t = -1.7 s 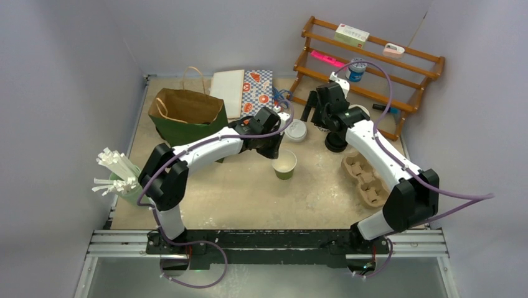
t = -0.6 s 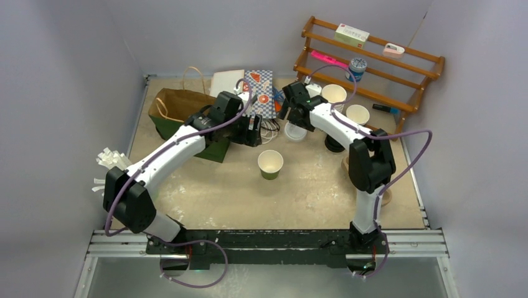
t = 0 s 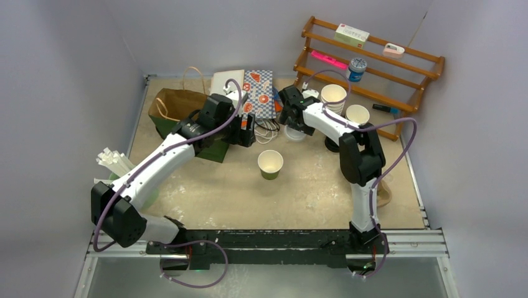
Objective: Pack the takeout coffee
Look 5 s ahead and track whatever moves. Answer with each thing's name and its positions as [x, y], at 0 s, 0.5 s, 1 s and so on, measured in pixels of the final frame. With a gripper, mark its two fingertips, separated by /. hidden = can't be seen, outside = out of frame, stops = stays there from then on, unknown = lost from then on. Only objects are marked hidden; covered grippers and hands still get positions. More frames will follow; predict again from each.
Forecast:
robot's right gripper: [287, 124]/[307, 132] [287, 126]/[306, 133] [287, 123]/[305, 130] [286, 120]/[305, 128] [285, 123]/[305, 131] [286, 123]/[306, 131] [291, 123]/[309, 133] [292, 123]/[308, 132] [291, 114]/[307, 123] [291, 113]/[308, 122] [293, 121]/[311, 129]

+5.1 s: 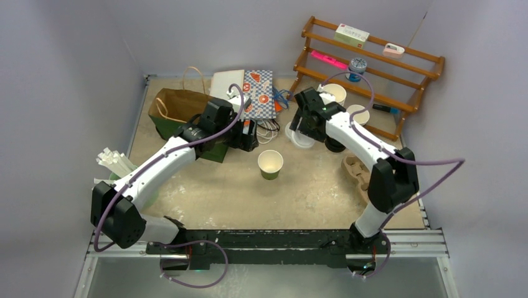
white plastic lid: [303, 138] [307, 158] [307, 158] [307, 158] [308, 158] [308, 157] [309, 154] [310, 154] [310, 152] [311, 150] [302, 149]
white plastic lid: [303, 140] [307, 160] stops
robot's left gripper: [239, 137]/[258, 144] [240, 138]/[258, 144] [240, 139]/[258, 145] [238, 141]/[257, 147] [240, 140]/[258, 146] [244, 144]/[261, 150] [252, 151]/[267, 156] [260, 154]/[264, 155] [263, 145]/[264, 145] [265, 146]/[267, 147] [261, 144]/[270, 148]
robot's right gripper: [297, 130]/[315, 137] [299, 147]/[321, 155] [296, 150]/[317, 159] [297, 151]/[316, 158] [300, 150]/[321, 158] [301, 153]/[319, 160] [304, 145]/[323, 153] [303, 148]/[322, 157] [302, 148]/[322, 157] [304, 141]/[323, 148] [297, 140]/[316, 143]

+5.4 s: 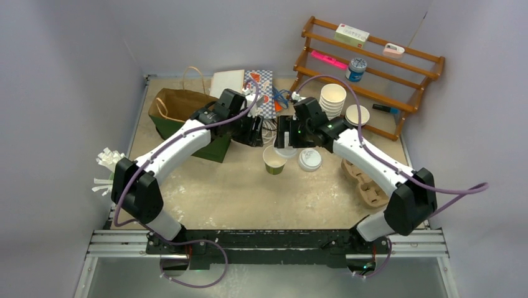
white plastic lid: [285, 150] [276, 155] stops
robot's left gripper: [252, 141]/[262, 144] [243, 142]/[254, 145] [242, 145]/[253, 148] [242, 145]/[253, 148] [246, 146]/[255, 149] [257, 150]/[262, 150] [262, 156]/[268, 156] [264, 150]/[268, 150] stops
robot's right gripper: [276, 144]/[296, 144] [266, 149]/[288, 146] [266, 153]/[287, 148] [265, 155]/[287, 148] [266, 153]/[287, 147] [275, 150]/[290, 149] [281, 148]/[290, 149] [282, 152]/[288, 153] [283, 153]/[288, 154] stops

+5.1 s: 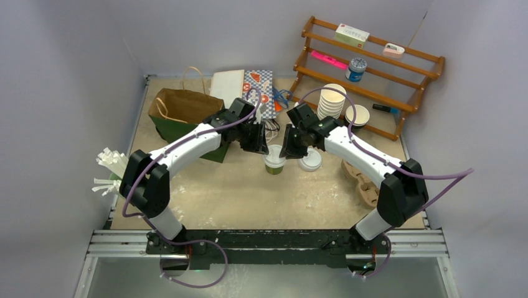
robot's left gripper: [265, 152]/[268, 152] [265, 153]/[268, 153] [265, 153]/[269, 153] [265, 150]/[269, 150] [263, 142]/[272, 143] [260, 158]/[263, 158] [265, 163]/[269, 162] [264, 158]/[267, 158] [264, 148]/[267, 148] [268, 142]/[271, 142] [265, 142]/[268, 141]
robot's right gripper: [280, 156]/[285, 157] [280, 156]/[285, 157] [280, 157]/[285, 158] [278, 156]/[286, 157] [276, 148]/[291, 150] [274, 134]/[284, 136] [270, 138]/[279, 138] [271, 142]/[280, 142] [279, 149]/[288, 149] [282, 155]/[293, 155] [287, 148]/[294, 149]

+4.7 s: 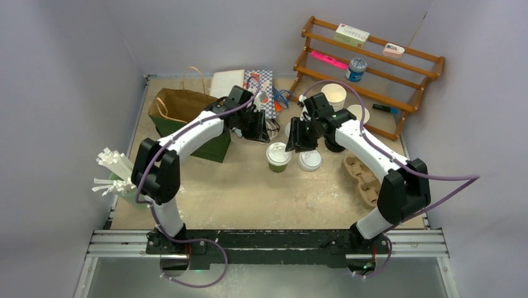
robot's left gripper: [266, 140]/[270, 140] [269, 146]/[272, 146] [269, 149]/[272, 149] [269, 151]/[272, 151] [270, 151]/[272, 151] [270, 151]/[272, 151] [270, 152]/[272, 152] [269, 153]/[272, 152] [269, 153]/[272, 152] [269, 152]/[272, 152] [264, 150]/[270, 150]

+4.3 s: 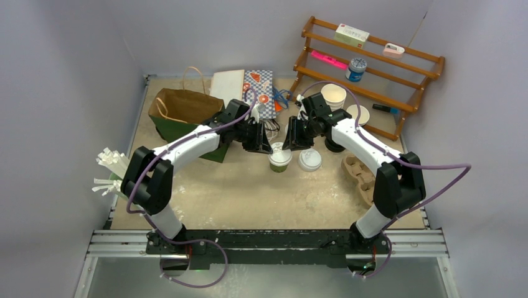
robot's left gripper: [269, 152]/[272, 152] [267, 151]/[272, 150] [261, 142]/[268, 143] [236, 116]/[244, 117] [221, 112]/[231, 113] [220, 114]/[230, 115] [221, 114]/[231, 115] [223, 116]/[233, 117] stops
robot's right gripper: [283, 149]/[289, 150] [282, 148]/[294, 149] [280, 144]/[302, 139] [270, 154]/[290, 143] [269, 155]/[289, 144] stops

